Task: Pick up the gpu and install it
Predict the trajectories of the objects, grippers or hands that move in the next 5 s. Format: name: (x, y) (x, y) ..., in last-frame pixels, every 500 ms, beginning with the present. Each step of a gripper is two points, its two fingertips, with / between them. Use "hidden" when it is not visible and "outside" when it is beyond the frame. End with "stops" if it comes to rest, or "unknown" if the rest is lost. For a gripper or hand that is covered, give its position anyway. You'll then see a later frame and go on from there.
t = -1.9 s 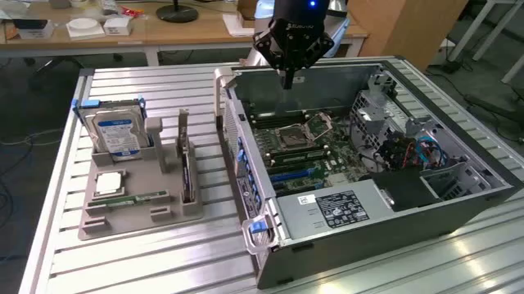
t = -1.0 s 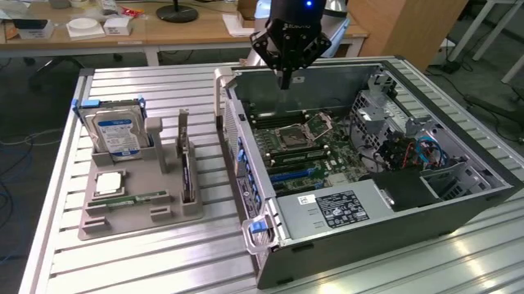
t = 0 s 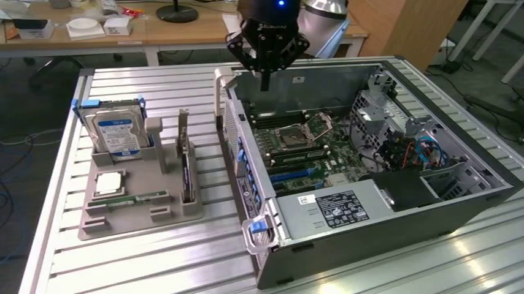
gripper: (261, 90)/(261, 90) (249, 91)/(249, 91) (236, 92)/(236, 92) (222, 93)/(222, 93) (209, 95)/(209, 95) (195, 96)/(194, 96) (181, 97)/(181, 97) (178, 98)/(178, 98) (178, 98)/(178, 98) (181, 97)/(175, 98) (188, 97)/(168, 98)

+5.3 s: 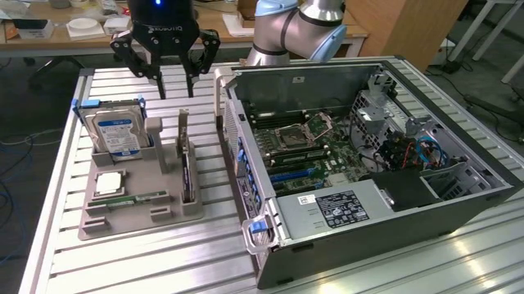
gripper: (189, 97)/(165, 99) (189, 98)/(164, 101) (189, 107)/(165, 111) (190, 114)/(166, 118) (190, 119)/(167, 123) (191, 123)/(168, 126) (192, 127)/(168, 131) (195, 132)/(167, 136) (195, 136)/(168, 140) (195, 140)/(169, 144) (196, 144)/(169, 148)

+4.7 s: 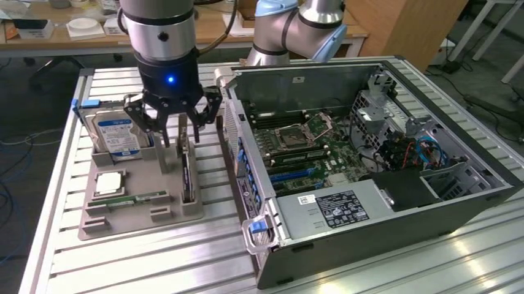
gripper: (195, 141)/(169, 146) (196, 146)/(170, 150) (196, 149)/(170, 153) (196, 153)/(171, 157) (197, 156)/(172, 160) (197, 159)/(172, 164) (197, 163)/(172, 167) stops

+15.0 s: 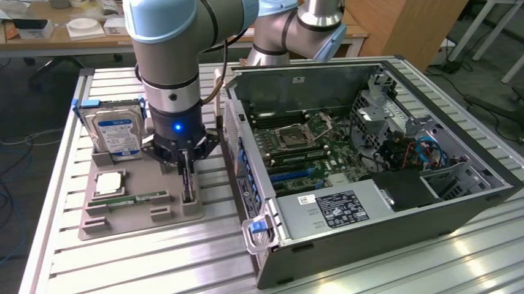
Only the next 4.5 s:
graphics card: (186, 165) (185, 161) (184, 156) (183, 152) (183, 148) (181, 139) (180, 131) (179, 121) (177, 111) (176, 104)
gripper: (191, 171)/(182, 173) (191, 171)/(182, 173) (190, 168)/(182, 169) (189, 160)/(180, 162) (188, 152)/(179, 154) (187, 144)/(177, 145) (185, 135)/(175, 136) (184, 125)/(174, 126) (182, 115)/(172, 116) (181, 109)/(171, 110)

